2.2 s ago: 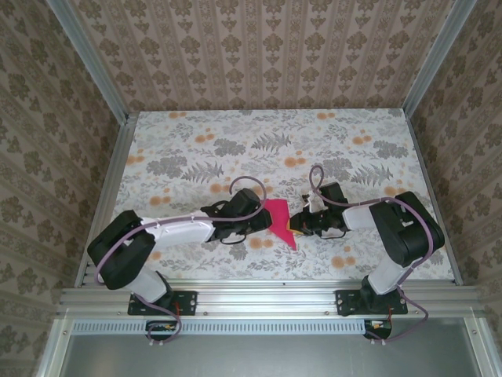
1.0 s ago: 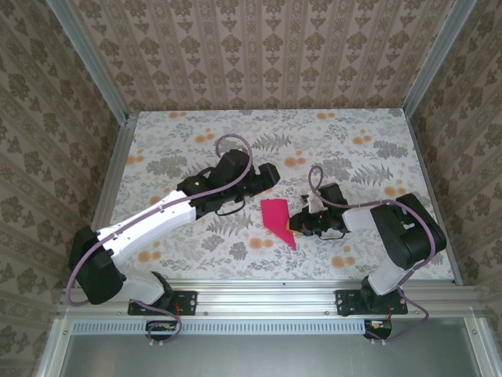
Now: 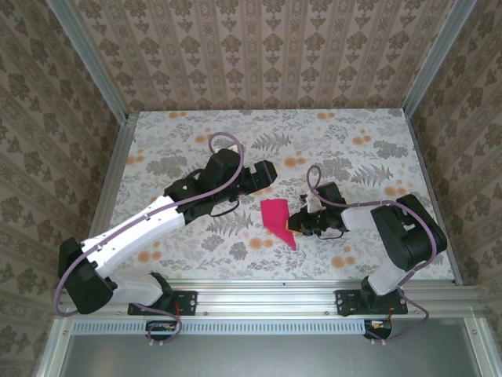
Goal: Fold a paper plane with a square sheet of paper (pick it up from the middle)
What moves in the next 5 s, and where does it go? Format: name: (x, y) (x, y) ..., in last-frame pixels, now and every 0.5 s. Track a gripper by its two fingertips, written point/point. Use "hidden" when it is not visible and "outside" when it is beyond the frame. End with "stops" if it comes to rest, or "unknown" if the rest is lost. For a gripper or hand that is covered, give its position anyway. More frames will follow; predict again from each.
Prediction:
robot's left gripper: (248, 181)/(271, 171) (240, 202)/(264, 194) (242, 203)/(266, 196) (243, 207)/(267, 200) (251, 223)/(265, 217) (264, 225)/(275, 220) (270, 222)/(273, 221) (270, 220)/(270, 220) (269, 217)/(269, 217) stops
robot's right gripper: (285, 228)/(288, 229) (288, 227)/(292, 228) (292, 226)/(295, 227) (293, 237)/(295, 237) (289, 234)/(291, 235) (288, 234)/(290, 234) (286, 233)/(289, 234) (287, 223)/(293, 223) (280, 242)/(287, 236) (273, 235)/(280, 228) (274, 229)/(278, 225)

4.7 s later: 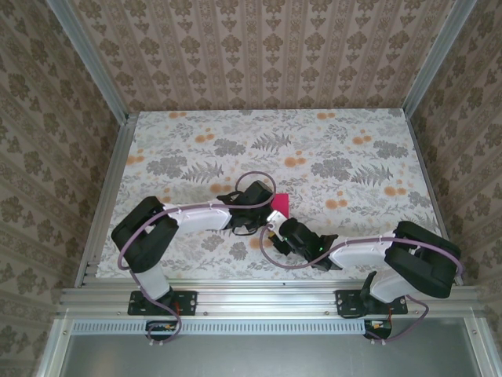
robot's left gripper: (268, 217)/(268, 217) (270, 215)/(270, 215) (261, 217)/(272, 211) (254, 216)/(273, 205) (260, 220)/(275, 212) (270, 213)/(273, 211) (273, 208)/(274, 208) stops
robot's right gripper: (272, 233)/(278, 227) (276, 227)/(276, 226) (277, 225)/(277, 225) (278, 229)/(278, 229) (279, 230)/(279, 230) (279, 228)/(281, 228) (284, 228)/(292, 222) (277, 232)/(285, 223) (279, 228)/(284, 222) stops

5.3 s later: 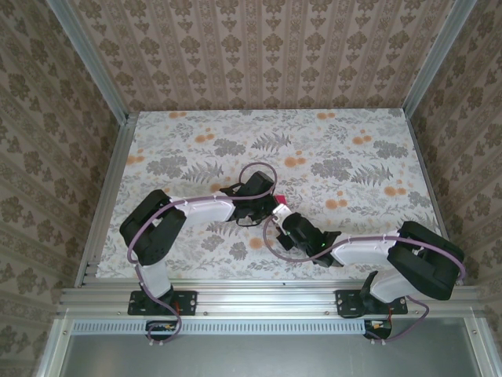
robot's left gripper: (272, 210)/(276, 207) (260, 208)/(272, 200) (260, 210)/(268, 205) (270, 211)/(277, 207) (278, 207)/(283, 204) (279, 206)/(284, 203) (280, 206)/(285, 203) (281, 206)/(286, 203) (280, 204)/(287, 201) (283, 212)/(291, 209) (285, 212)/(292, 209)
robot's right gripper: (280, 223)/(280, 223) (278, 224)/(278, 224) (283, 222)/(283, 222) (285, 219)/(285, 219) (286, 222)/(287, 222) (288, 223)/(294, 225) stops

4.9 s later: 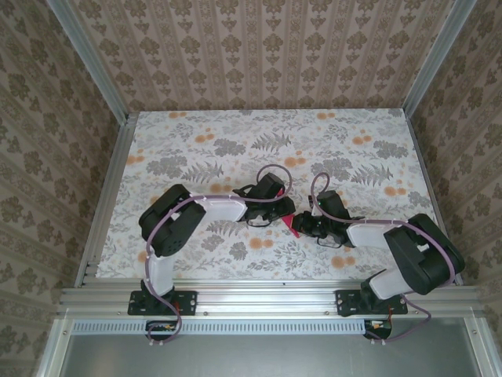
robot's right gripper: (291, 224)/(294, 225) (293, 227)/(296, 228) (294, 228)/(295, 228) (297, 227)/(297, 227) (298, 223)/(304, 225) (299, 228)/(307, 230) (303, 229)/(306, 231) (304, 232)/(306, 232) (300, 220)/(300, 220) (294, 223)/(295, 223) (296, 227)/(296, 227)

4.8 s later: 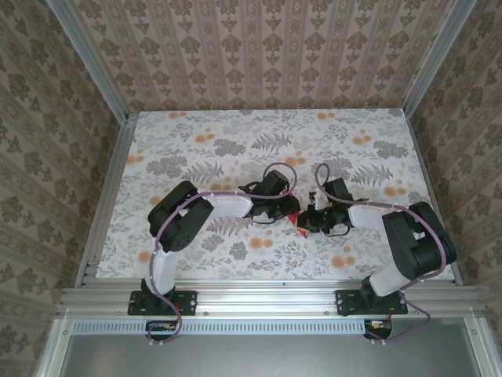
robot's left gripper: (291, 212)/(297, 209) (291, 212)/(297, 209) (291, 212)/(297, 210) (291, 212)/(297, 210) (291, 212)/(297, 210) (291, 212)/(297, 210) (291, 211)/(301, 207) (288, 208)/(296, 206) (291, 211)/(298, 209) (287, 205)/(294, 204) (281, 199)/(287, 197)
robot's right gripper: (295, 226)/(295, 226) (296, 227)/(296, 228) (301, 231)/(301, 232) (303, 233)/(304, 233) (305, 233)/(305, 233) (296, 227)/(297, 228) stops

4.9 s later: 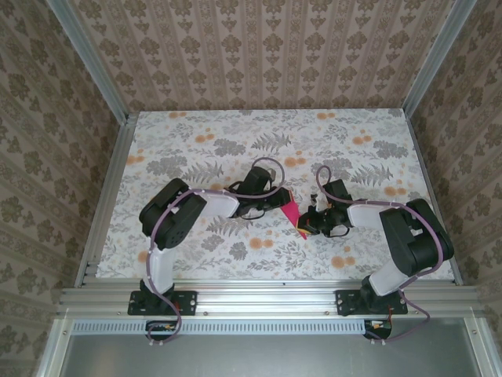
robot's left gripper: (281, 200)/(288, 198) (275, 195)/(282, 192) (268, 190)/(275, 187) (266, 183)/(274, 180) (290, 205)/(299, 204) (288, 210)/(297, 208) (289, 210)/(296, 208) (290, 210)/(296, 208) (278, 204)/(297, 201) (276, 216)/(293, 214) (276, 220)/(277, 220)
robot's right gripper: (297, 228)/(297, 228) (297, 229)/(297, 229) (297, 229)/(297, 229) (297, 229)/(297, 229) (297, 228)/(297, 228) (300, 230)/(301, 231) (304, 237)/(304, 237) (309, 242)/(311, 243) (318, 217)/(326, 220) (314, 214)/(324, 218) (305, 219)/(314, 222)

